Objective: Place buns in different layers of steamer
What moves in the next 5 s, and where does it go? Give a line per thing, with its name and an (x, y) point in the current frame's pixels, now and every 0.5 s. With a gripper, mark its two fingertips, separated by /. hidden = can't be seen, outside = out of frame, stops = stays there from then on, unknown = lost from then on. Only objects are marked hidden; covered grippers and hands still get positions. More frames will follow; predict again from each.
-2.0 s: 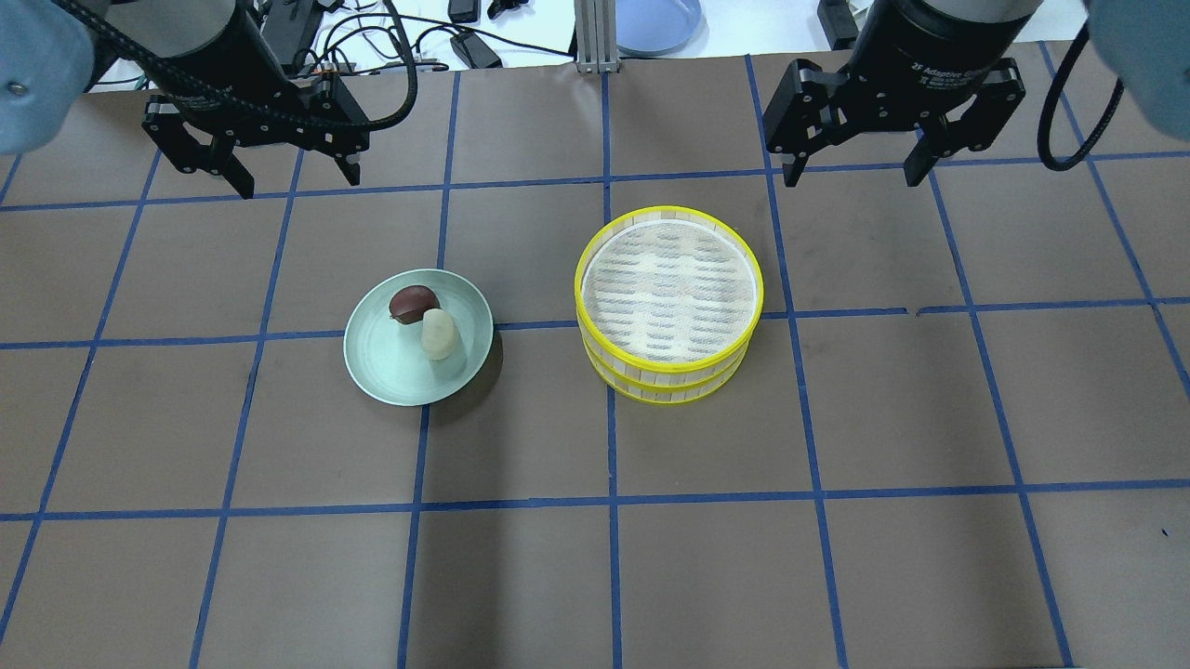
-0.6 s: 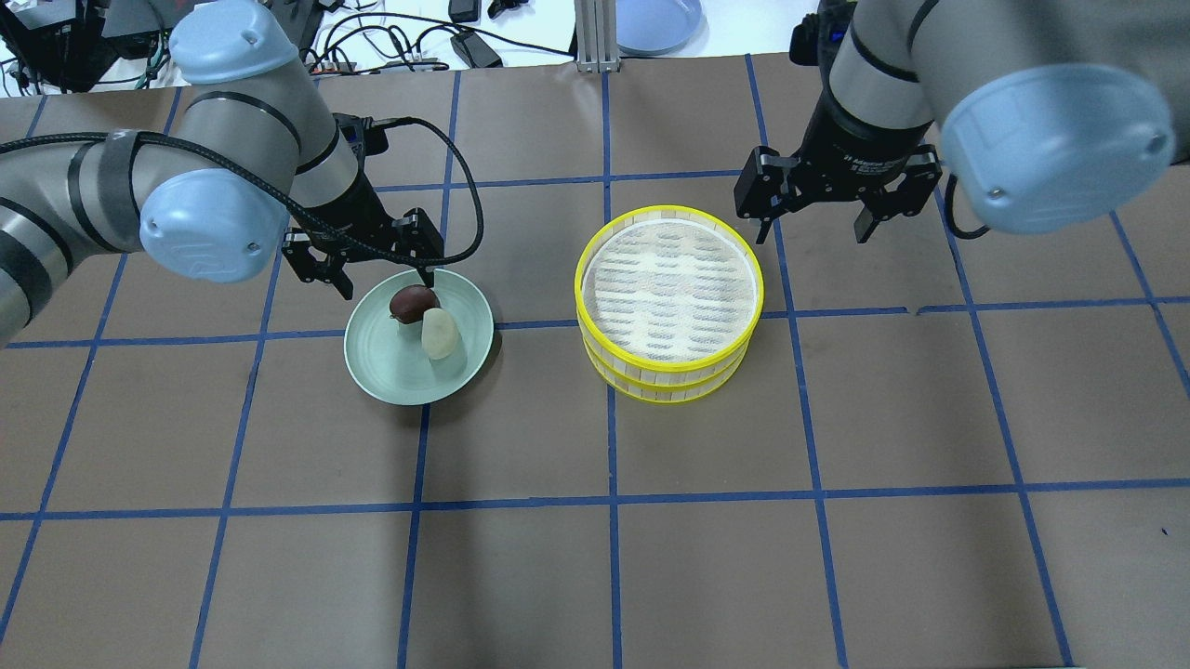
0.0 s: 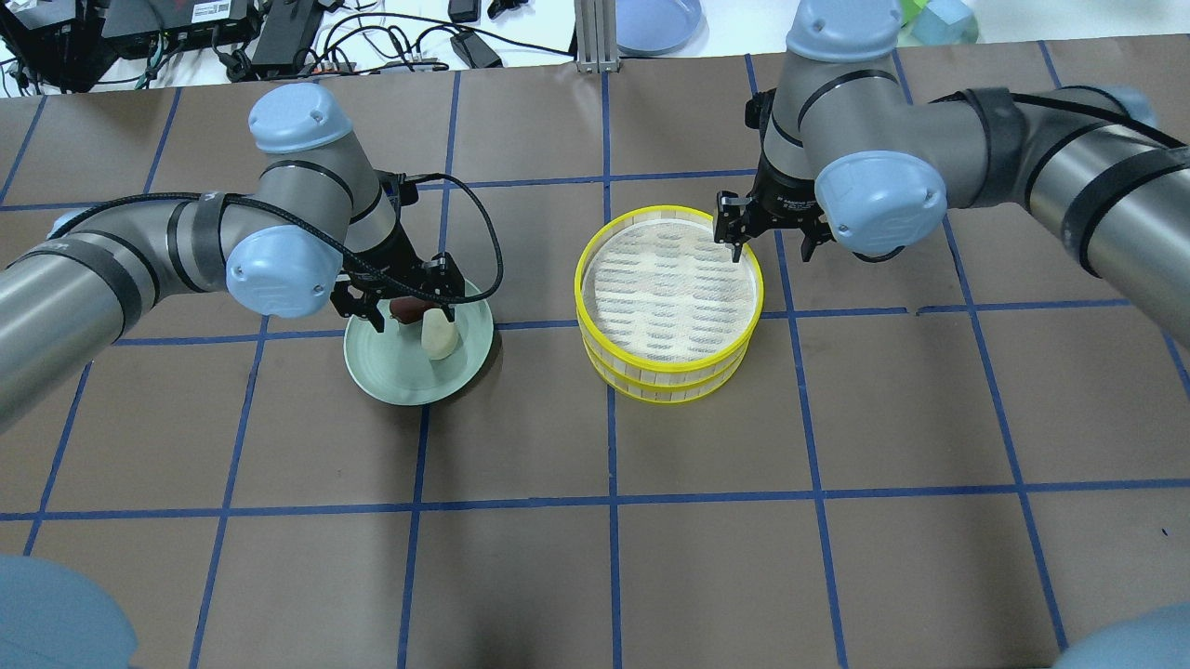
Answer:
white bun: (439, 334) (439, 334) (439, 334) (434, 309) (429, 281) (491, 235) (601, 244) (642, 287) (656, 334) stops
yellow-rimmed steamer tier with cloth liner: (667, 295) (673, 290) (683, 270) (747, 237) (814, 205) (877, 203) (883, 206) (883, 206) (883, 206) (865, 209) (797, 224)
robot's left gripper: (384, 326)/(450, 316) (394, 337)/(456, 327) (412, 343)/(467, 331) (423, 339)/(450, 334) (425, 279)/(431, 278) (487, 225)/(493, 224) (598, 243)/(603, 241) (645, 290)/(654, 288) (631, 304)/(682, 290) (598, 290)/(665, 276) (480, 263)/(547, 258)
robot's right gripper: (737, 254)/(802, 254) (747, 266)/(791, 265) (766, 266)/(773, 266) (789, 242)/(798, 242) (912, 200)/(920, 200) (981, 197)/(990, 197) (984, 199)/(993, 199) (984, 199)/(992, 200) (983, 200)/(992, 200) (975, 201)/(983, 201) (891, 212)/(899, 212)

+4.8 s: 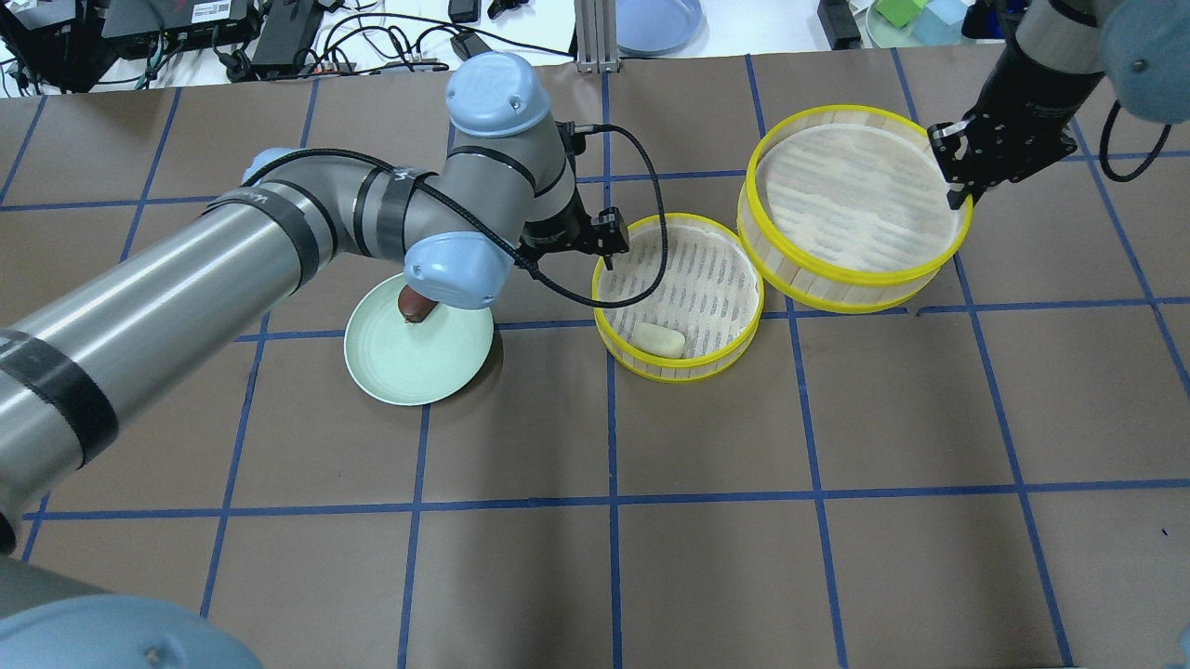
brown bun: (418, 299) (418, 299) (418, 299) (418, 299) (416, 301) (409, 288) (422, 253) (488, 214) (582, 224) (622, 263) (637, 282)
yellow-rimmed steamer tier with cloth liner: (853, 210) (736, 238) (698, 258) (684, 270) (681, 276) stops
robot's left gripper: (537, 273)/(604, 264) (413, 256)/(479, 254) (364, 286)/(427, 283) (374, 309)/(435, 301) (399, 316)/(421, 313) (406, 307)/(410, 306) (405, 264)/(409, 264) (483, 214)/(488, 214) (584, 231)/(589, 230) (613, 270)/(619, 269) (594, 286)/(635, 277)
robot's right gripper: (951, 203)/(959, 203) (826, 232)/(834, 233) (772, 260)/(779, 260) (771, 267)/(778, 267) (766, 276)/(773, 275) (756, 268)/(784, 266) (789, 182)/(880, 179) (817, 156)/(922, 158) (830, 155)/(938, 155) (832, 138)/(938, 138) (832, 138)/(938, 137)

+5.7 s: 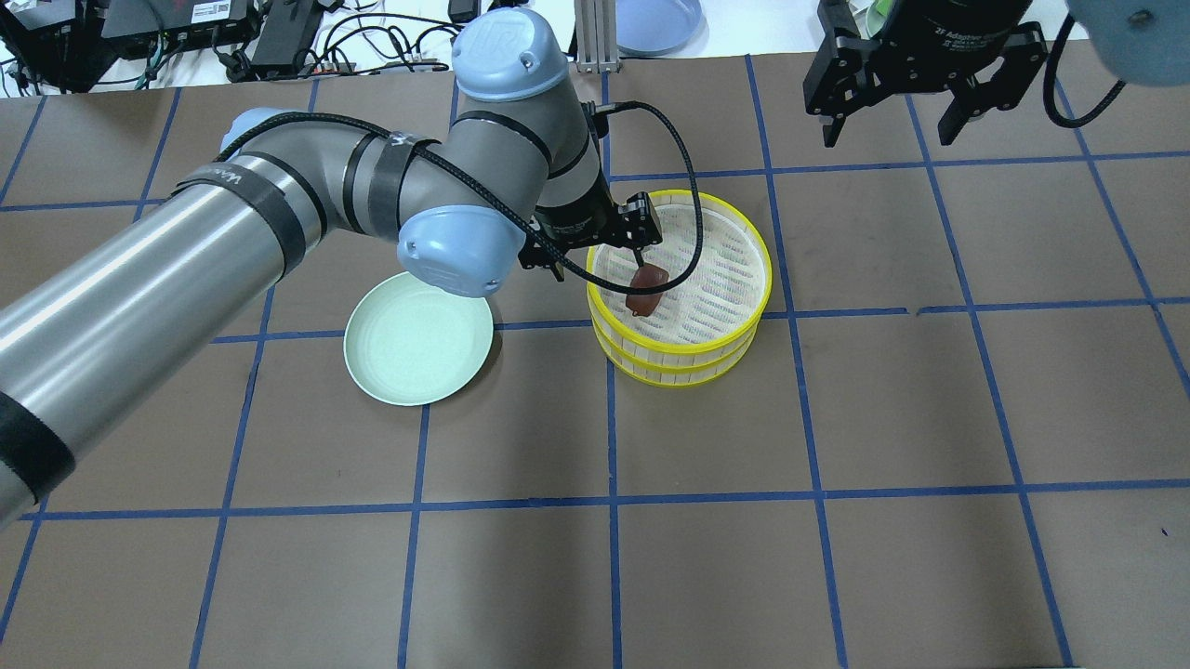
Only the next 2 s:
robot's left gripper: (562, 272)/(635, 258) (499, 234)/(575, 221) (386, 201)/(469, 188) (280, 170)/(378, 155) (259, 169)/(359, 159)

